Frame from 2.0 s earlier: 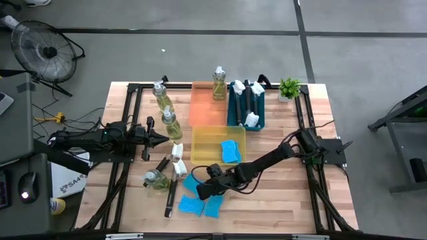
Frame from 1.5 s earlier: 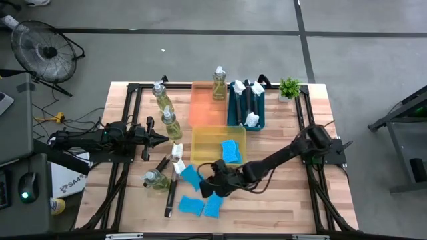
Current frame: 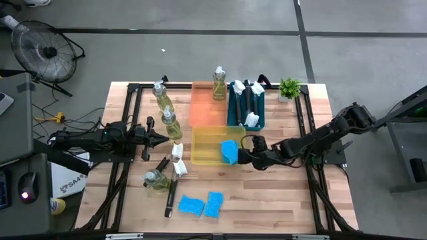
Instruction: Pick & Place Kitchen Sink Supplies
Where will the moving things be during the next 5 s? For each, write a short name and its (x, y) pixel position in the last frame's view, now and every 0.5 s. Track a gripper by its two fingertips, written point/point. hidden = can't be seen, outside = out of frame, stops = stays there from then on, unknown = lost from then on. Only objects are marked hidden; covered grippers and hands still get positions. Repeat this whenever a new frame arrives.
robot's right gripper: (238, 157)/(241, 157) (236, 147)/(239, 148) (235, 149)/(238, 149) (234, 164)/(239, 162) (225, 191)/(233, 188) (218, 202)/(227, 199) (219, 203)/(229, 200) (215, 199)/(225, 196) (214, 200)/(224, 197) (217, 199)/(222, 197) (218, 196)/(220, 195)

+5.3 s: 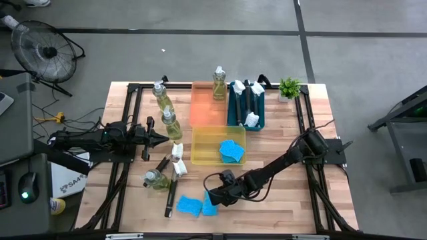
blue sponge: (210, 203) (209, 202) (207, 191) (215, 160) (218, 145) (212, 147) stops
robot's right gripper: (217, 195)/(218, 195) (216, 194)/(216, 194) (215, 182)/(215, 182) (222, 152)/(222, 152) (230, 134)/(230, 134) (217, 140)/(217, 140) (217, 141)/(217, 141) (218, 141)/(218, 141) (216, 143)/(220, 141) (213, 170)/(218, 166) (214, 192)/(220, 189)

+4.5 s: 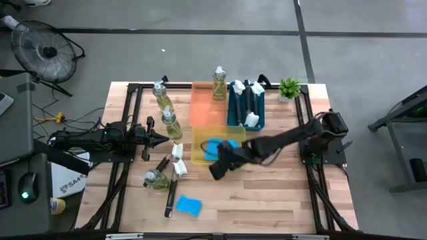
blue sponge: (189, 206) (189, 206) (189, 206) (189, 206) (189, 206) (188, 206) (188, 205) (187, 203) (187, 196) (198, 181) (214, 153)
robot's right gripper: (213, 170)/(218, 166) (214, 192)/(220, 189) (200, 208)/(208, 202) (197, 214)/(203, 208) (197, 207)/(203, 202) (199, 207)/(203, 203) (198, 207)/(201, 204) (199, 205)/(200, 205) (199, 200)/(199, 200) (209, 184)/(209, 184) (226, 162)/(226, 162)

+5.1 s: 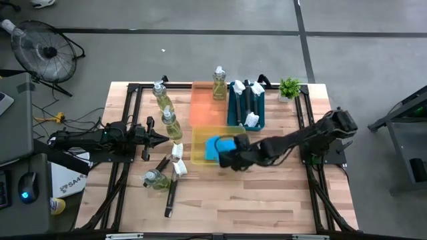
robot's left gripper: (169, 140)/(169, 140) (169, 140)/(169, 140) (169, 140)/(169, 140) (169, 140)/(169, 140) (169, 140)/(169, 140) (169, 140)/(169, 140) (169, 140)/(169, 140) (169, 139)/(169, 139) (169, 139)/(169, 139) (168, 139)/(168, 139) (165, 131)/(165, 131)
robot's right gripper: (228, 156)/(228, 156) (223, 151)/(223, 151) (221, 150)/(221, 150) (220, 152)/(224, 151) (223, 158)/(227, 152) (236, 173)/(236, 163) (238, 175)/(237, 161) (237, 172)/(237, 158) stops

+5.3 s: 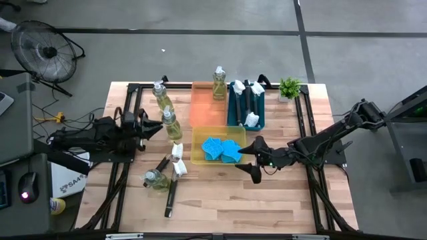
robot's left gripper: (162, 122)/(162, 126) (159, 108)/(161, 116) (146, 90)/(152, 97) (149, 89)/(161, 97) (149, 83)/(161, 92) (158, 86)/(165, 97) (144, 85)/(153, 93) (144, 89)/(154, 97) (149, 93)/(158, 101) (147, 90)/(157, 98) (148, 90)/(158, 96)
robot's right gripper: (235, 166)/(237, 153) (244, 149)/(248, 136) (267, 129)/(271, 114) (285, 113)/(291, 99) stops

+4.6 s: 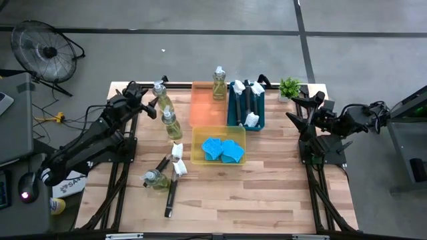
yellow dish soap bottle: (163, 99) (163, 98) (163, 98) (163, 97) (162, 93) (163, 87) (167, 81) (182, 73) (198, 86) (210, 96) (217, 98)
robot's left gripper: (148, 89)/(158, 97) (149, 89)/(159, 96) (153, 88)/(163, 96) (155, 85)/(165, 92) (155, 85)/(163, 91) (156, 80)/(164, 86) (156, 69)/(164, 76) (173, 58)/(180, 68) (195, 73)/(200, 84) (210, 85)/(213, 96) (218, 88)/(221, 98)

